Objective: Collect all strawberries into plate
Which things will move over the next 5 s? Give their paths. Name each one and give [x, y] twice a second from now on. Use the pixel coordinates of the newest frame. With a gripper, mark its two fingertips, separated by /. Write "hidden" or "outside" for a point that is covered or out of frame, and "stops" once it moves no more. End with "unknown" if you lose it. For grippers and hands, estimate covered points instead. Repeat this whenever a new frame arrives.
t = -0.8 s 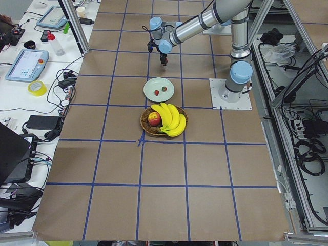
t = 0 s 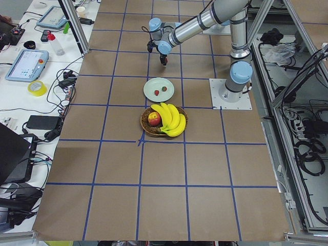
small red strawberry: [165, 64] [158, 63] [152, 63] [145, 62] [148, 69] [151, 77] [154, 84] stops
robot's left gripper: [165, 66]/[165, 58] [165, 65]/[165, 59] [160, 61]/[160, 58] [146, 63]/[146, 60] [147, 75]/[147, 71] [154, 85]/[154, 82] [156, 87]/[156, 81] [150, 77]/[150, 66] [147, 58]/[147, 48] [147, 47]/[146, 37] [150, 37]/[150, 26]

